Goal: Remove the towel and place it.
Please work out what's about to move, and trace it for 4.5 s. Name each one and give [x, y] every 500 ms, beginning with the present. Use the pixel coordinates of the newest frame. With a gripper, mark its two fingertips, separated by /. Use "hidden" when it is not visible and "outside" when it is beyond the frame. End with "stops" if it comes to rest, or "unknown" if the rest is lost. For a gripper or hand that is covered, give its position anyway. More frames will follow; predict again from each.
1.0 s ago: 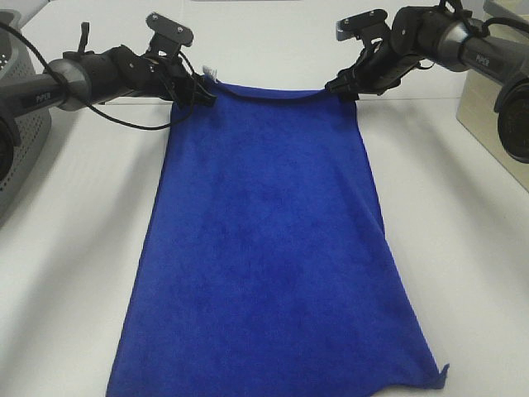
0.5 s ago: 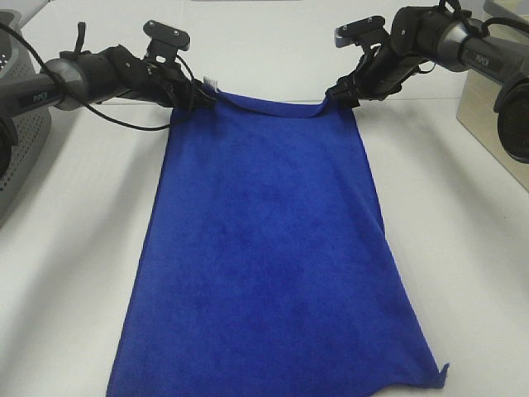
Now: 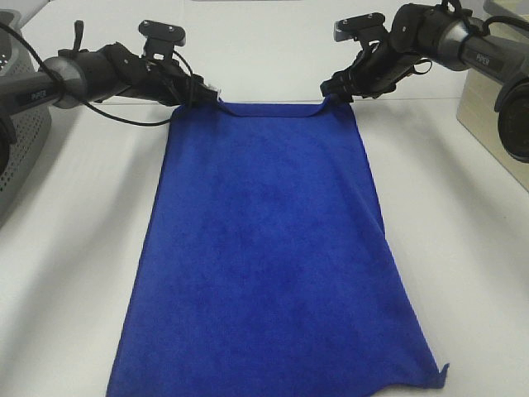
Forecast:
left gripper: [218, 93]/[212, 104] [216, 80]/[195, 94] [198, 64]/[154, 63] outside outside outside outside outside outside outside
right gripper: [322, 92]/[343, 101] [329, 78]/[354, 88] [359, 48]/[407, 41] outside outside outside outside outside outside outside

